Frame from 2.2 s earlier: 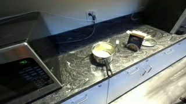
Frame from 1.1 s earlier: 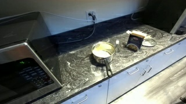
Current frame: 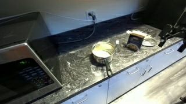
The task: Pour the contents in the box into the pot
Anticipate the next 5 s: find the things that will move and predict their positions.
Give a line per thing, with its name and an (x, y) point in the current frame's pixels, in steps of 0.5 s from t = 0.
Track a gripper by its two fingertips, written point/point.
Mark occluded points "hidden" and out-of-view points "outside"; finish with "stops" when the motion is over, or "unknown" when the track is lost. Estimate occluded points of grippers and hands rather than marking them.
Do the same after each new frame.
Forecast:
gripper: (178, 51)/(160, 46) (177, 52)/(159, 48) (171, 59)/(155, 50) (160, 63)/(149, 51) (156, 63)/(148, 50) (153, 57)/(150, 46) (146, 50)/(149, 43) (143, 52)/(146, 45) (144, 48)/(149, 43) (141, 47)/(147, 42) (138, 50)/(144, 45)

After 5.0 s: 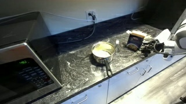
blue pasta box: (135, 42) (135, 42) (134, 42) (135, 41) (137, 40) (139, 41) (137, 41) (134, 42) (130, 43) (127, 40) (125, 37)
gripper: (138, 50)/(144, 45) (134, 52)/(139, 48) (134, 51)/(137, 48) (136, 50)/(138, 48) (140, 49)/(141, 46) (144, 50)/(143, 45) (142, 50)/(140, 45) (142, 49)/(140, 44) (140, 50)/(137, 45) (139, 47)/(135, 42) (136, 42)/(132, 38)

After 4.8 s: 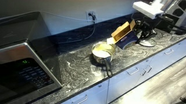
blue pasta box: (125, 37) (125, 37) (126, 38) (124, 37) (119, 38) (117, 38) (118, 38) (119, 38) (120, 39) (119, 39) (118, 39)
gripper: (137, 43)/(133, 38) (136, 43)/(132, 39) (140, 43)/(136, 39) (136, 42)/(133, 38) (131, 42)/(129, 38) (130, 41)/(128, 37) (131, 40)/(129, 36) (133, 40)/(131, 36) (133, 40)/(131, 35) (133, 38)/(131, 34) (132, 39)/(130, 34)

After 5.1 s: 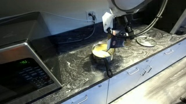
blue pasta box: (118, 40) (117, 39) (116, 39) (116, 39) (116, 39) (116, 39) (116, 39) (116, 40) (115, 40) stops
gripper: (132, 38)/(129, 34) (131, 37)/(128, 33) (130, 37)/(127, 33) (129, 36)/(127, 32) (129, 36)/(127, 31) (128, 36)/(126, 31) (128, 36)/(126, 31) (128, 36)/(126, 31) (128, 35)/(126, 30) stops

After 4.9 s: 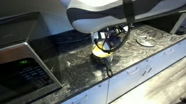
blue pasta box: (114, 39) (114, 39) (114, 39) (115, 37) (114, 36) (116, 36) (118, 34) (120, 33) (123, 33) (126, 32) (127, 33)
gripper: (127, 35)/(125, 30) (127, 34)/(124, 30) (128, 34)/(125, 29) (128, 33)/(125, 30) (126, 33)/(124, 30) (127, 31)/(125, 29) (130, 31)/(127, 29) (132, 32)/(129, 29) (136, 34)/(133, 31) (138, 36)/(135, 33) (137, 39)/(136, 36)

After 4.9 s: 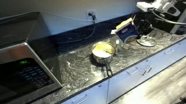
blue pasta box: (127, 32) (128, 34) (129, 36) (130, 38) (131, 41) (134, 43) stops
gripper: (138, 38)/(136, 35) (137, 42)/(136, 38) (136, 43)/(136, 40) (137, 46)/(137, 43) (137, 49)/(138, 46) (137, 51)/(138, 45) (139, 52)/(140, 45) (148, 52)/(148, 44) (163, 49)/(159, 40) (182, 38)/(172, 29) outside/(182, 22)

